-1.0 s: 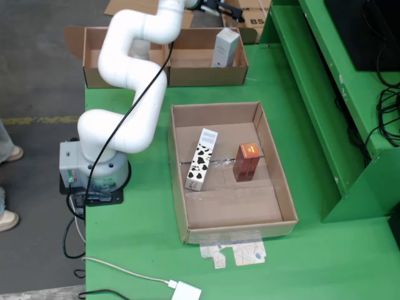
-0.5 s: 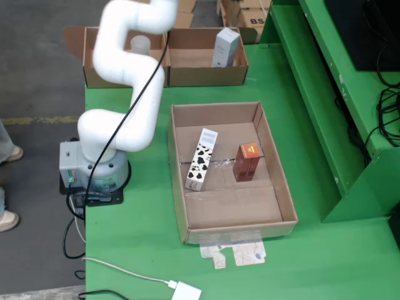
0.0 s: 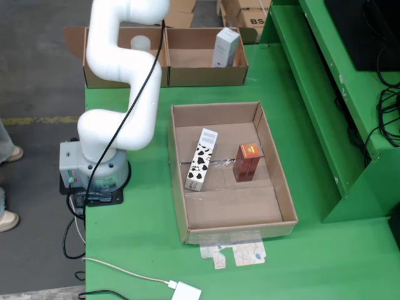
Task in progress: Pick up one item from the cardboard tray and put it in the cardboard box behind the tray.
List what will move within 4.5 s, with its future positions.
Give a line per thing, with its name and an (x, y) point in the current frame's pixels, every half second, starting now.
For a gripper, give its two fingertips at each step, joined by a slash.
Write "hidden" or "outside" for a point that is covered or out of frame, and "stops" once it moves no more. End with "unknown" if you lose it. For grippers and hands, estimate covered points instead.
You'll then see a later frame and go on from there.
black two-finger robot gripper: outside outside outside outside outside outside (285, 26)/(252, 0) (278, 73)/(247, 36) (266, 119)/(239, 73) (234, 164)/(221, 114)

